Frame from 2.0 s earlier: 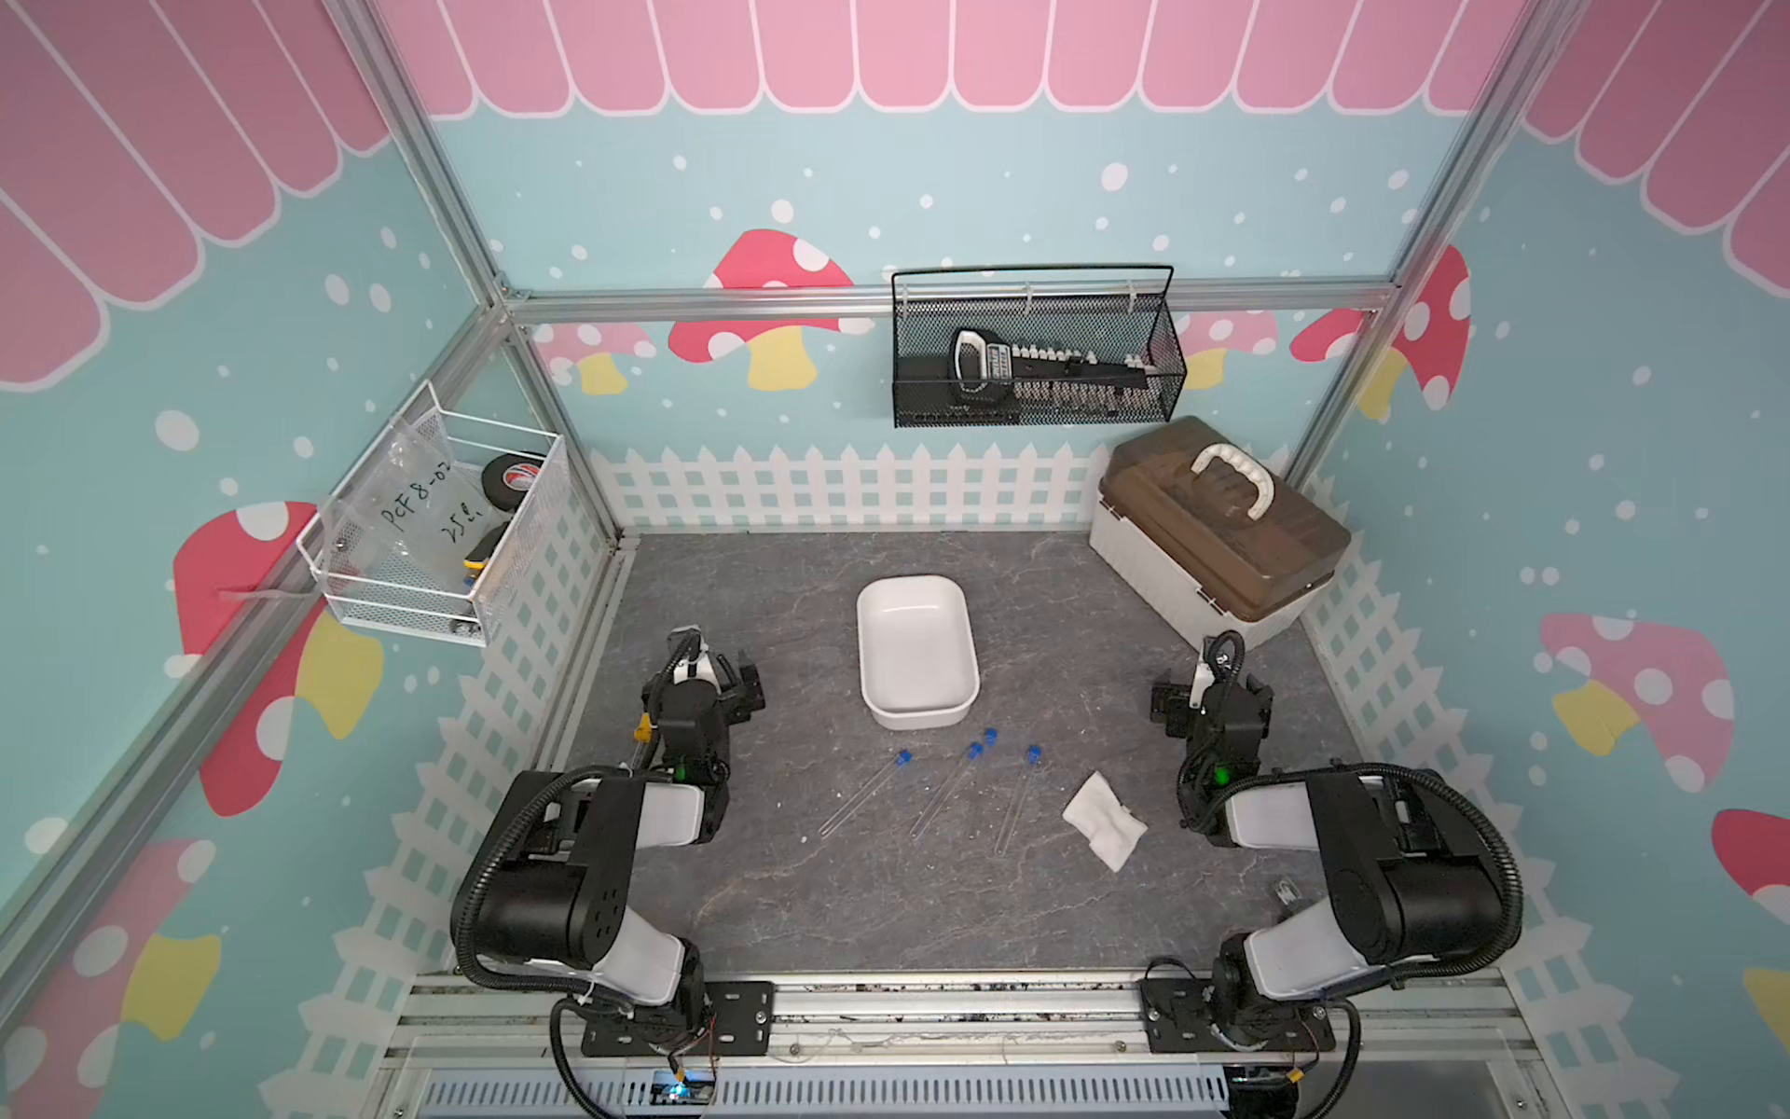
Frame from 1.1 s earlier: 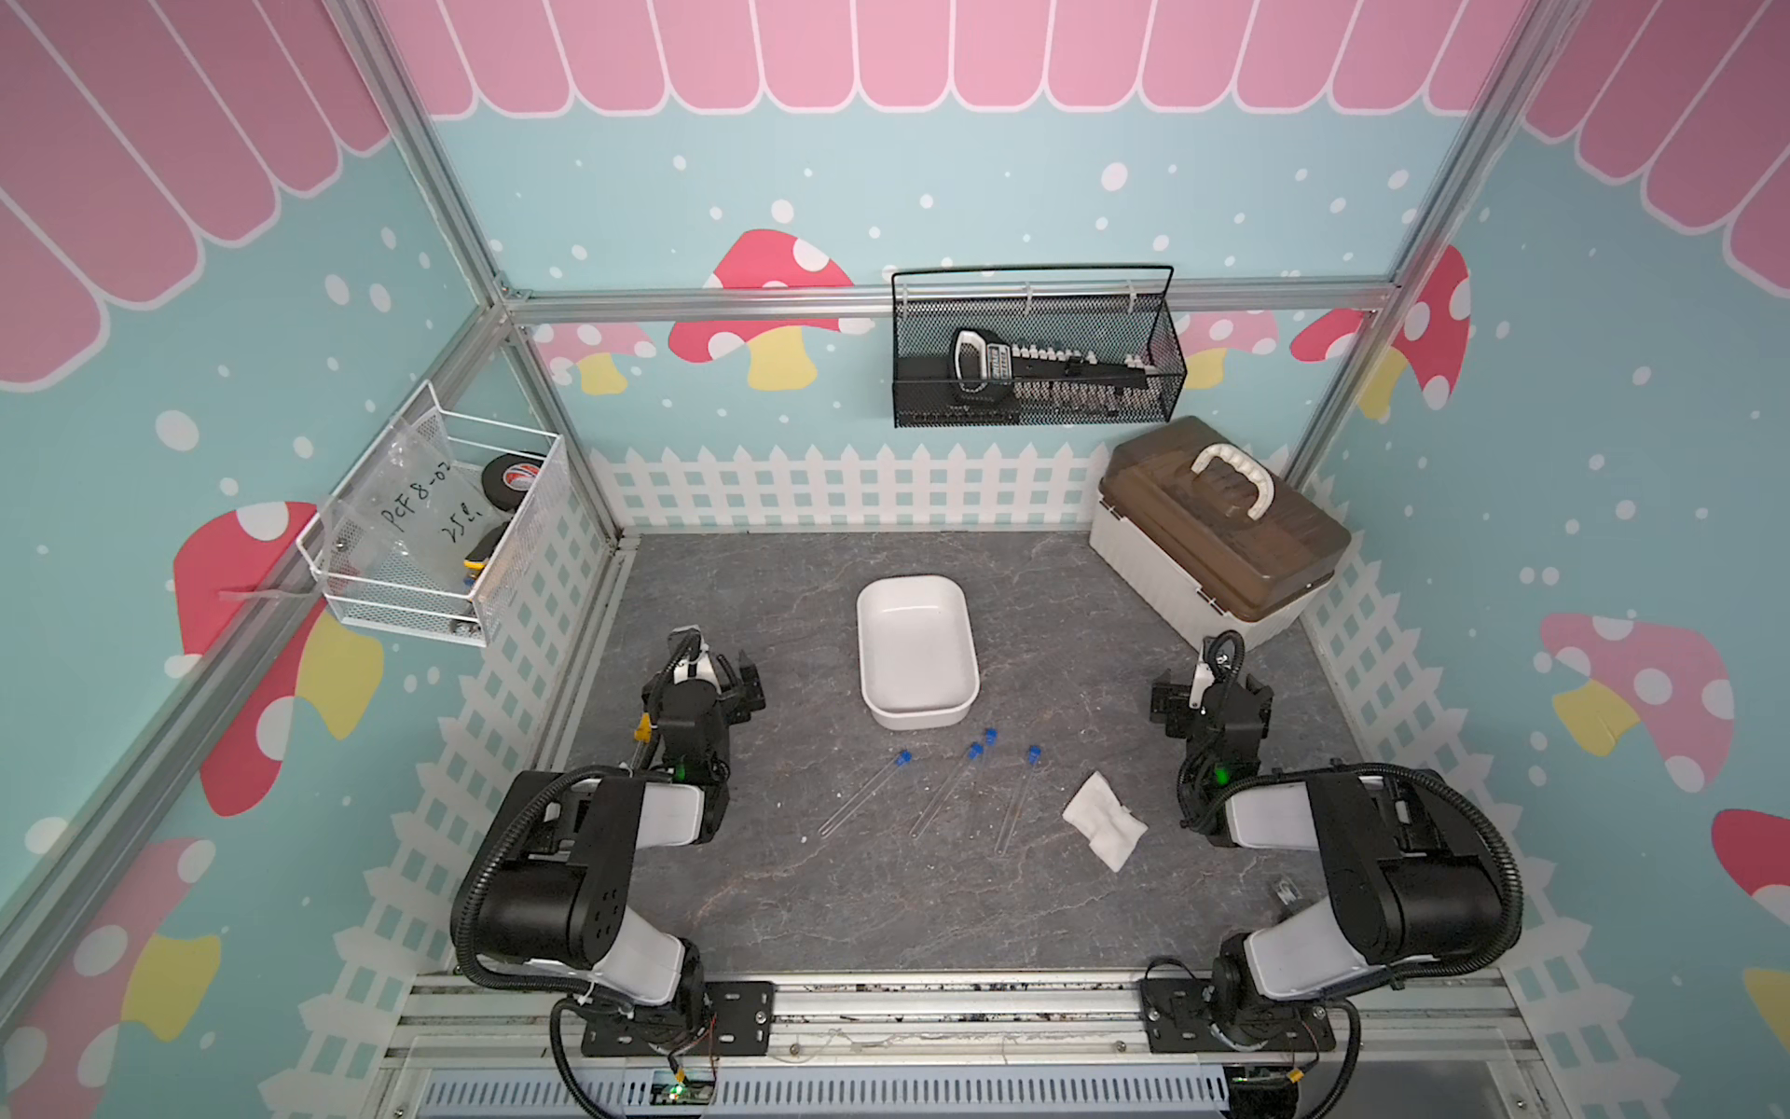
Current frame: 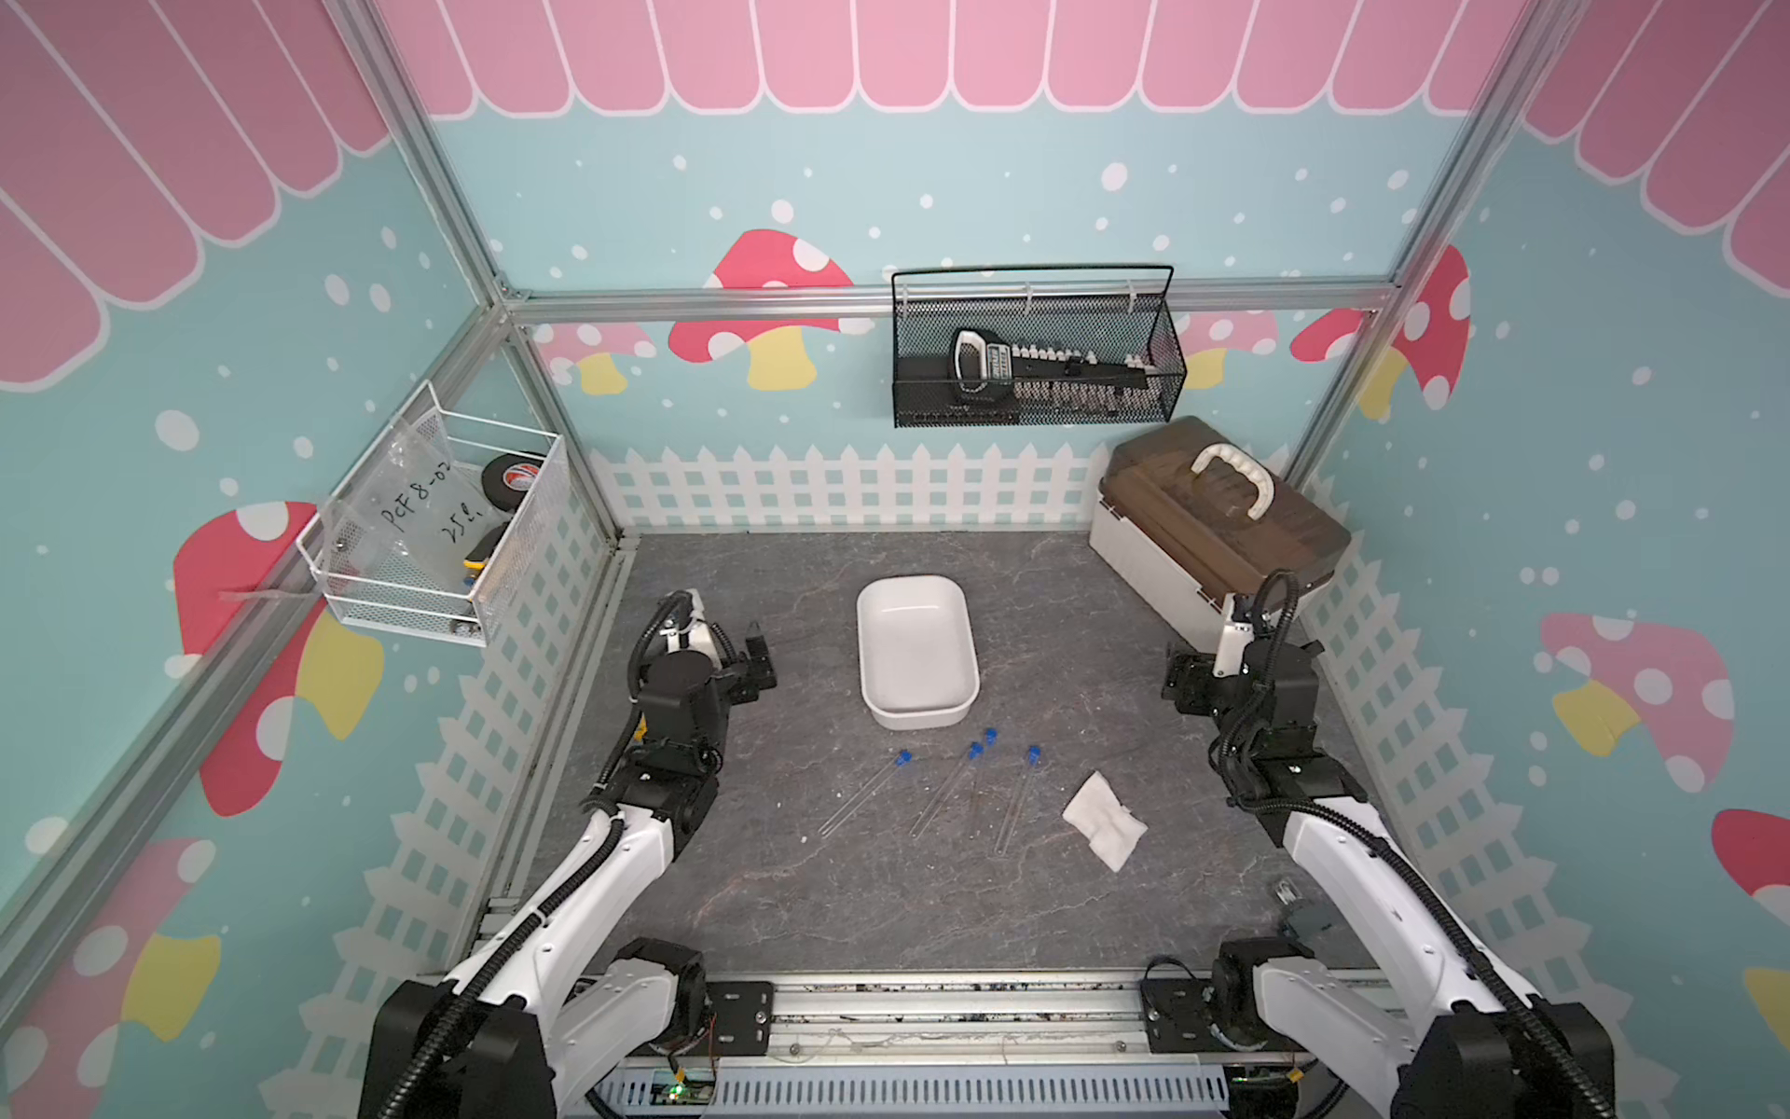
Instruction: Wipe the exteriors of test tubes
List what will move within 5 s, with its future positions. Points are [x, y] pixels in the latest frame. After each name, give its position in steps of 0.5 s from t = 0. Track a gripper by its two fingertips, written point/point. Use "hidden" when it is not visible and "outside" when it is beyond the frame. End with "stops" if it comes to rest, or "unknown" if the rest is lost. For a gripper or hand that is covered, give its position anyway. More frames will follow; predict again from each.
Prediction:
clear test tube with blue cap: [862, 797] [862, 797] [862, 797] [862, 797] [862, 797] [862, 797] [862, 797] [867, 794] [876, 792] [883, 784] [925, 754]
robot's left gripper: [678, 638]/[753, 625] [804, 700]/[875, 711] [809, 756]/[877, 769] [810, 791]/[872, 804] [819, 813]/[865, 825] [834, 815]/[861, 822] [856, 832]/[866, 836] [871, 831]/[884, 835] [883, 830]/[891, 832] [880, 825]/[887, 827] [921, 788]/[927, 790]
robot's right gripper: [1171, 644]/[1234, 651] [1111, 736]/[1156, 738] [1097, 779]/[1138, 783] [1089, 779]/[1125, 784] [1083, 771]/[1117, 777] [1084, 772]/[1118, 778] [1086, 775]/[1120, 782] [1088, 778]/[1123, 786] [1091, 781]/[1125, 789] [1065, 764]/[1095, 772] [999, 716]/[1022, 724]

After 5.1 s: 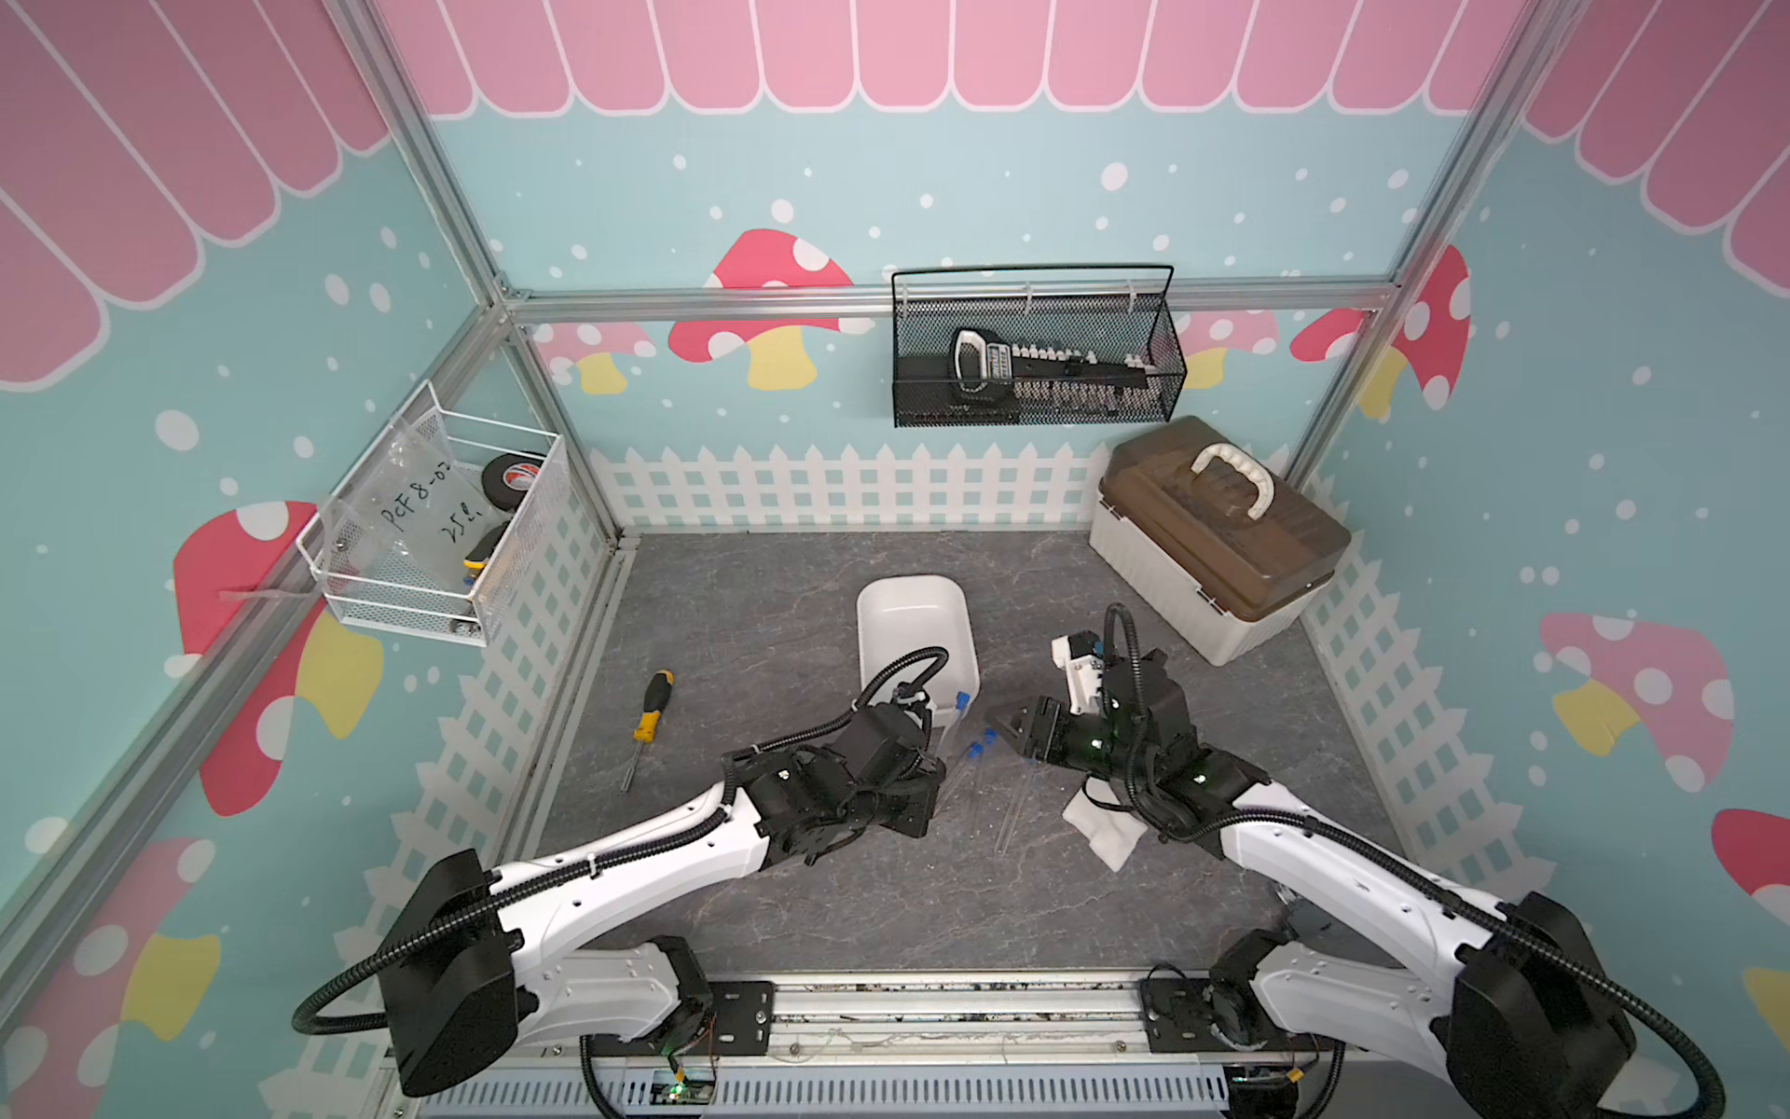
clear test tube with blue cap: [931, 750] [959, 736] [968, 738] [971, 735] [969, 732] [957, 726] [943, 719] [943, 719] [949, 725] [969, 729] [988, 724]
white wiping cloth: [1105, 820] [1105, 820] [1105, 820] [1105, 820] [1105, 820] [1105, 820] [1105, 820] [1104, 819] [1088, 782] [1050, 717] [1009, 711]
robot's left gripper: [928, 786]/[934, 788] [950, 773]/[957, 775] [959, 778]/[968, 782] [955, 786]/[976, 794] [970, 782]/[977, 785] [957, 775]/[964, 777] [946, 769]/[953, 770] [946, 771]/[953, 773] [949, 776]/[956, 778] [973, 778]/[980, 780] [998, 773]/[1005, 775]
robot's right gripper: [988, 713]/[1011, 721] [955, 709]/[977, 715] [964, 704]/[969, 706] [966, 699]/[971, 701] [967, 694]/[972, 696] [972, 696]/[994, 704] [1076, 734]/[1110, 746] [1080, 786]/[1114, 793] [1086, 762]/[1088, 762] [1060, 668]/[1061, 668] [1013, 674]/[1015, 674]

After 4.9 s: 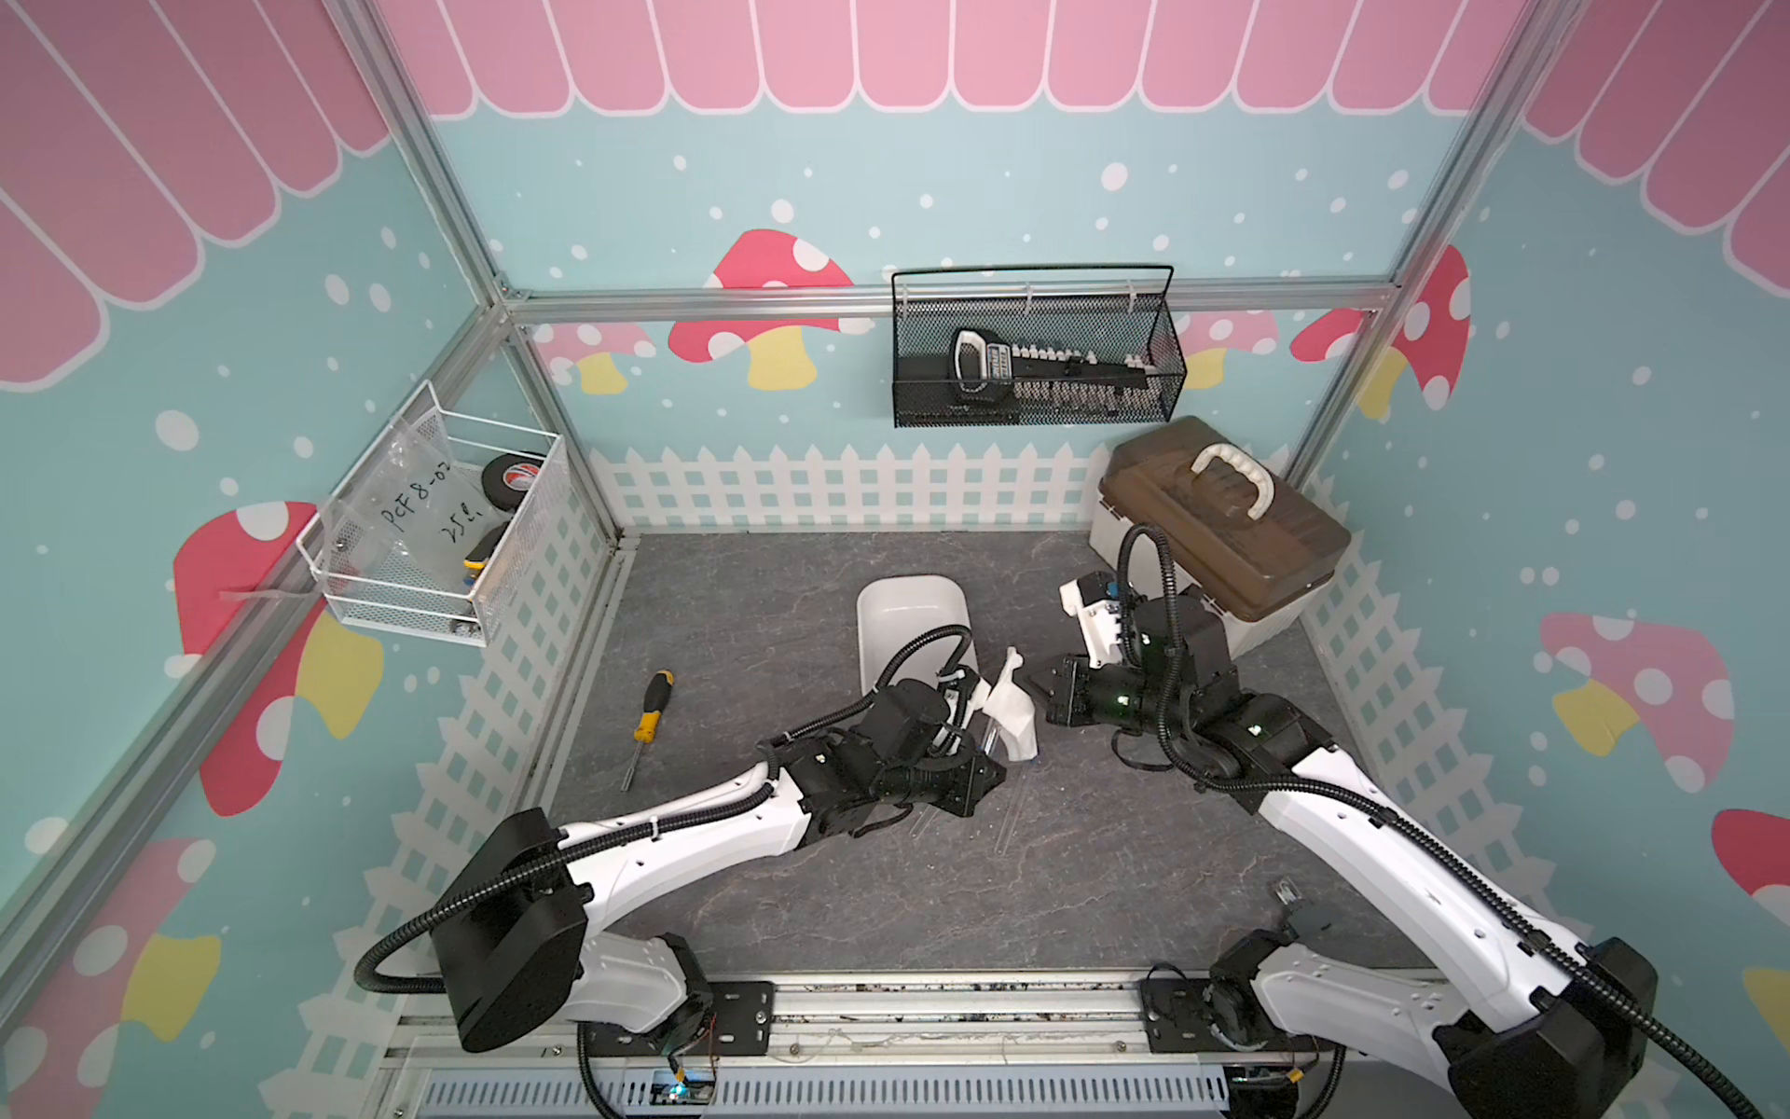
robot's right gripper: [1014, 674]/[1016, 674] [1007, 678]/[1009, 678] [992, 683]/[1012, 682] [1021, 693]/[1046, 693] [1013, 719]/[1036, 724] [1011, 711]/[1031, 717] [1007, 707]/[1025, 711] [994, 697]/[1002, 699] [996, 702]/[1002, 704] [986, 714]/[993, 716] [982, 695]/[990, 697]

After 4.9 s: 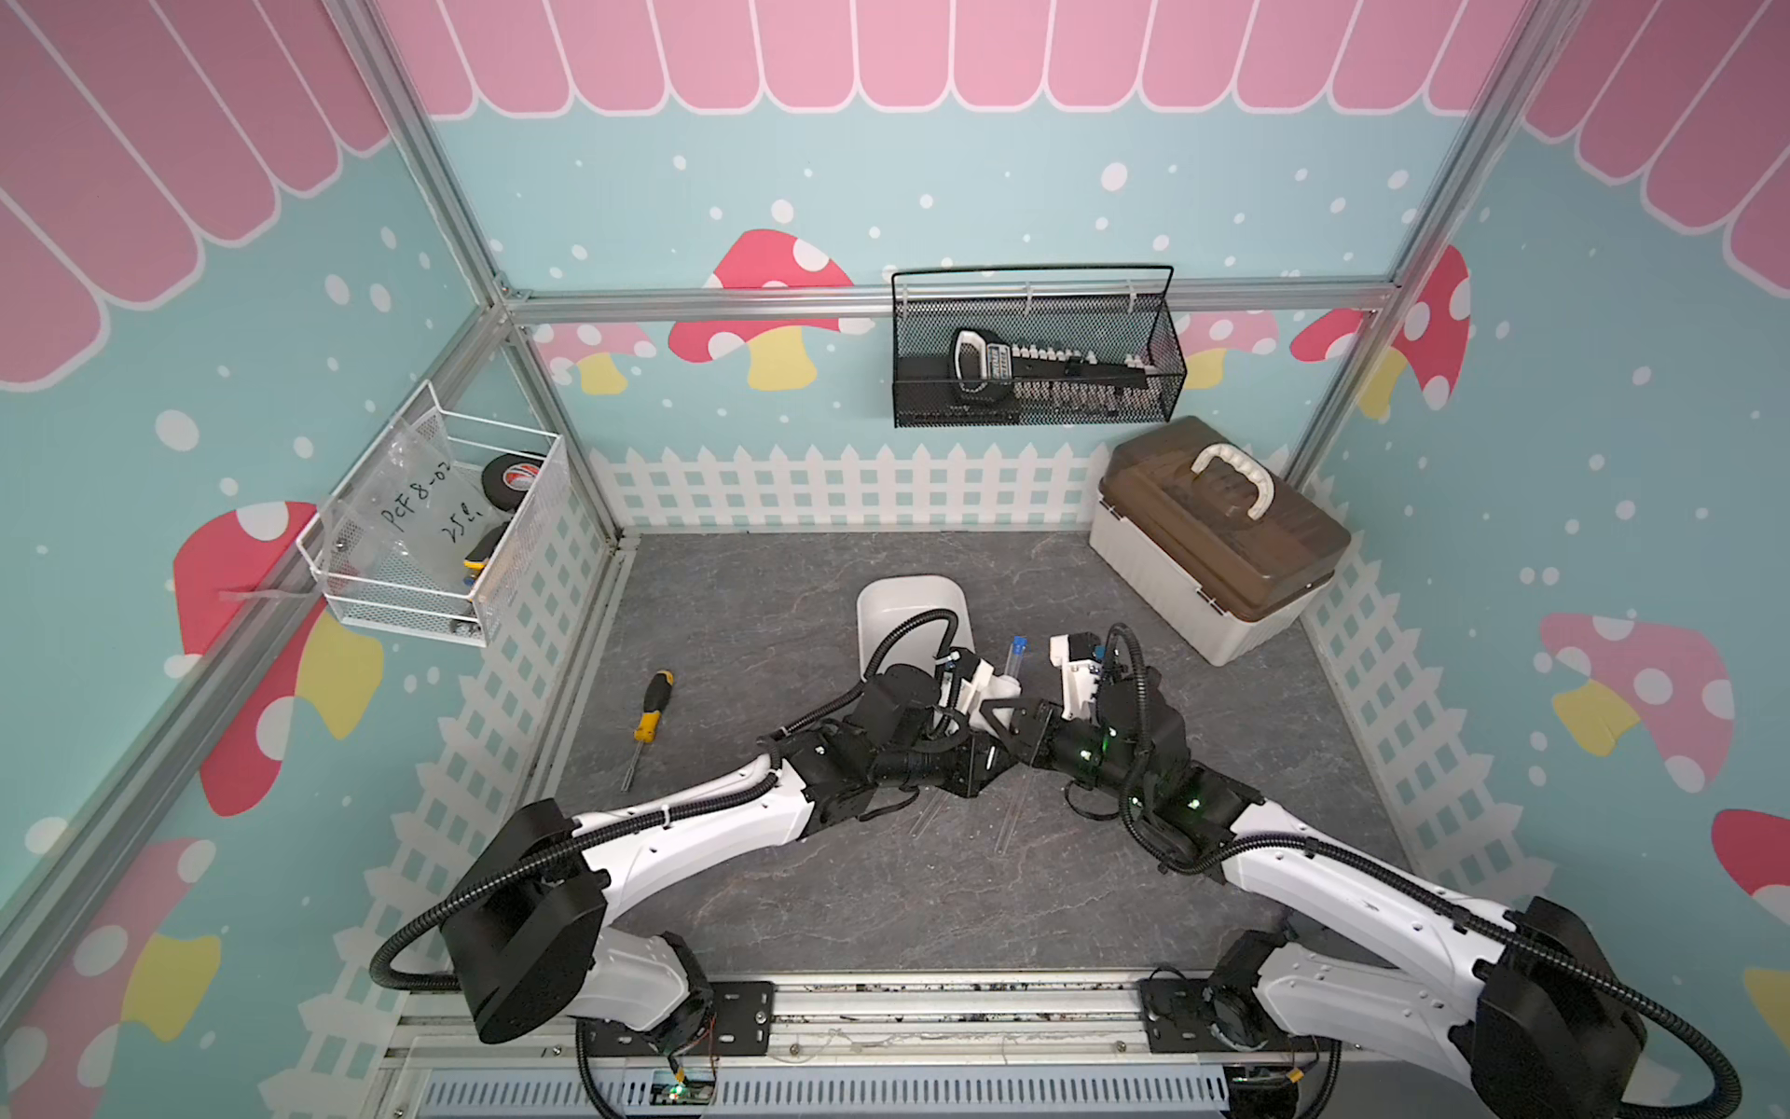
white wiping cloth: [993, 705] [991, 686] [988, 694] [985, 683] [987, 669] [987, 668] [990, 669] [993, 662] [991, 673] [985, 684] [987, 652]
robot's right gripper: [983, 705]/[991, 707] [984, 677]/[992, 679] [976, 701]/[983, 703] [978, 674]/[985, 675] [985, 660]/[992, 662] [983, 658]/[989, 659] [987, 674]/[994, 676] [991, 634]/[999, 636] [981, 679]/[988, 681] [976, 695]/[984, 697] [982, 648]/[990, 651]

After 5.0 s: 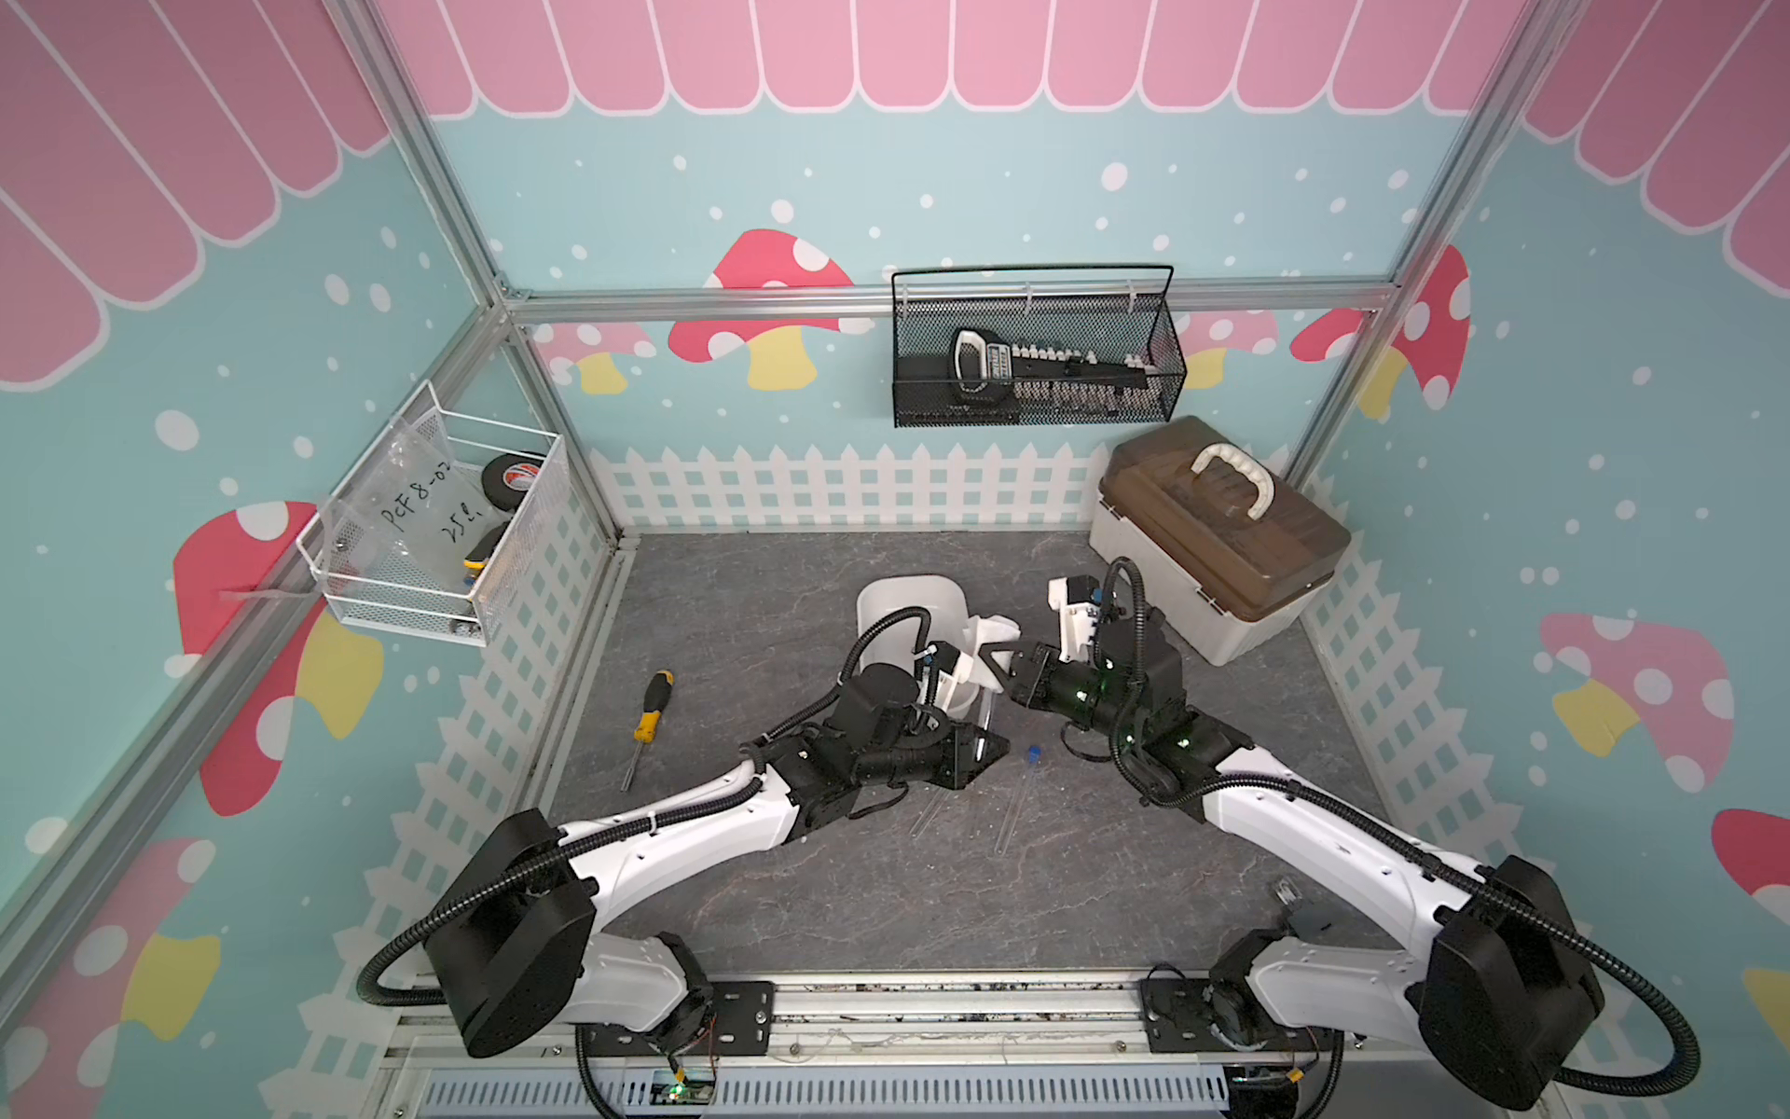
white wiping cloth: [987, 652] [987, 699] [989, 693] [990, 687] [988, 681] [990, 669] [984, 691] [981, 663] [977, 681] [981, 667] [977, 685]
robot's right gripper: [982, 648]/[990, 651] [978, 706]/[985, 708] [987, 654]/[995, 656] [985, 671]/[993, 673] [981, 693]/[989, 695] [995, 650]/[1002, 652] [979, 703]/[986, 705] [979, 647]/[987, 649] [966, 698]/[974, 700] [979, 645]/[987, 648] [965, 681]/[973, 683]

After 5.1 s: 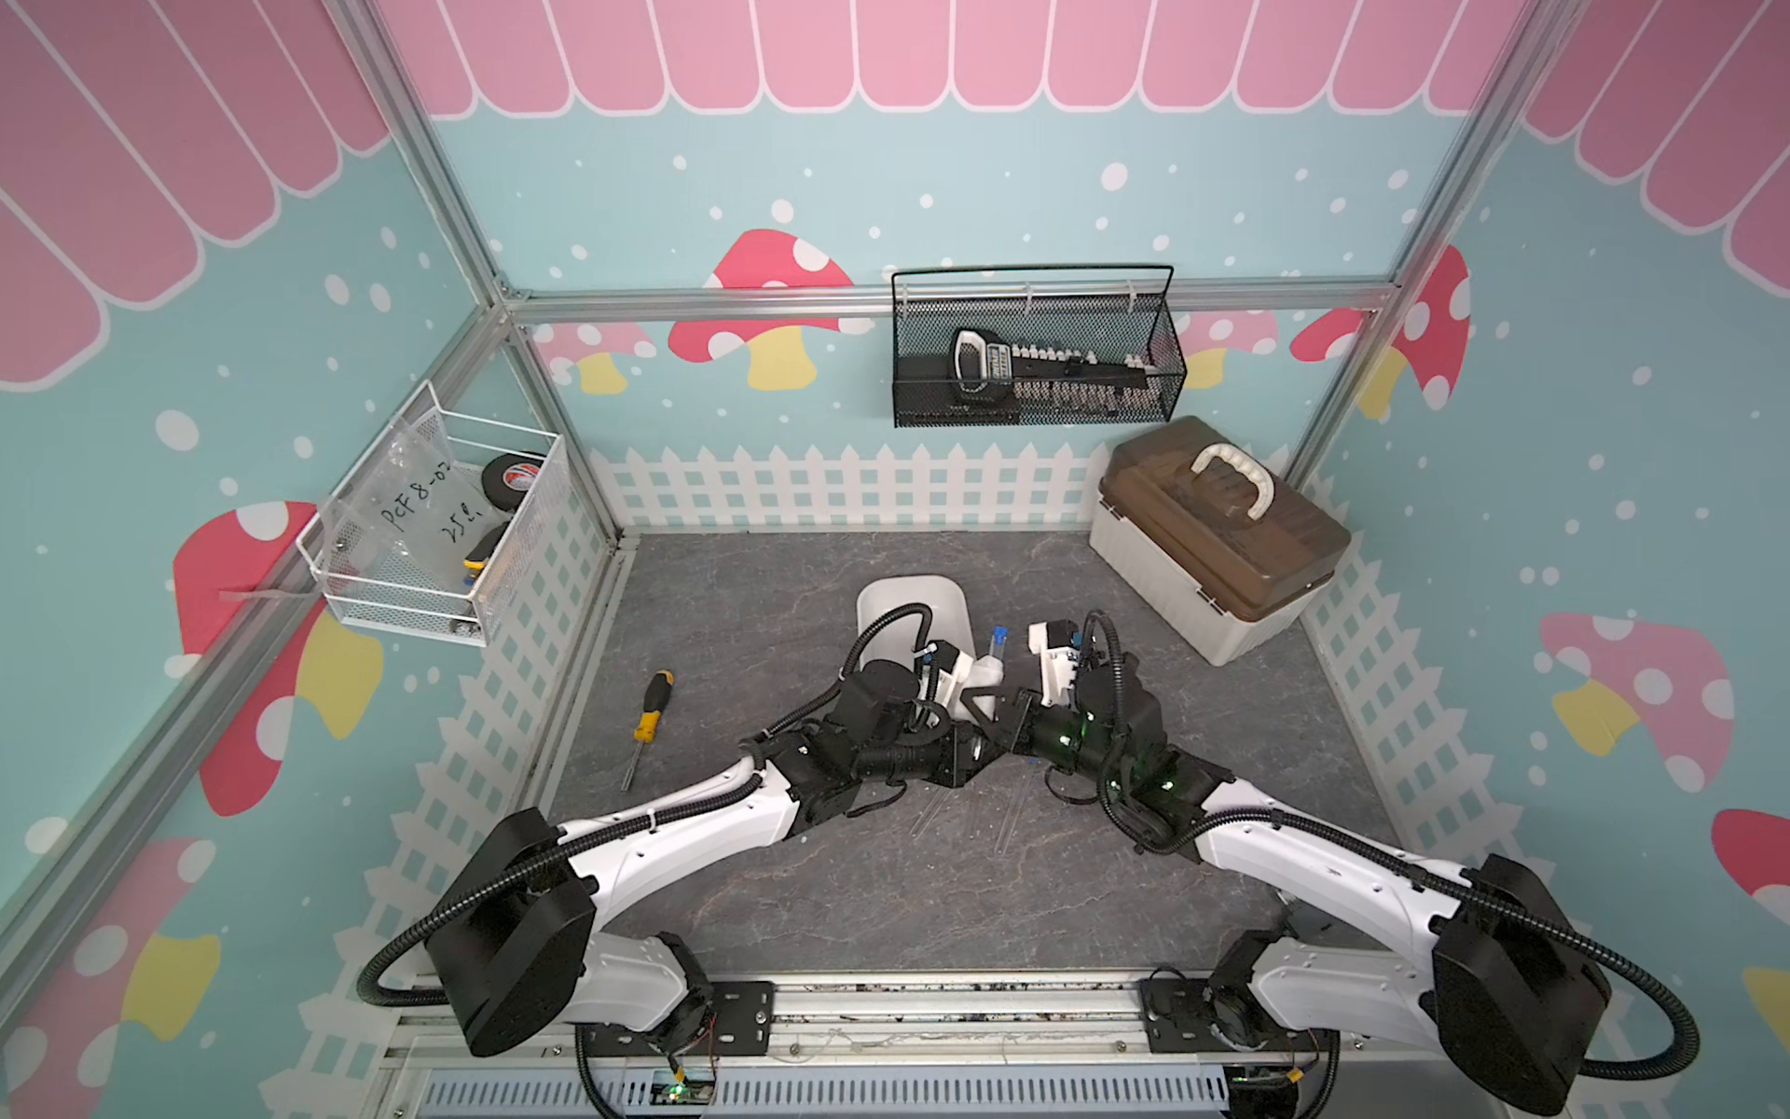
white wiping cloth: [976, 688] [973, 655] [968, 674] [966, 667] [965, 660] [962, 657] [968, 652] [968, 646] [968, 659] [968, 685] [973, 638]
robot's right gripper: [963, 694]/[971, 696] [972, 639]/[979, 641] [955, 682]/[962, 684] [962, 637]/[969, 640] [957, 660]/[964, 662] [956, 658]/[963, 660] [965, 643]/[972, 645] [958, 671]/[966, 672] [964, 643]/[971, 645] [958, 699]/[965, 700] [976, 623]/[984, 625]

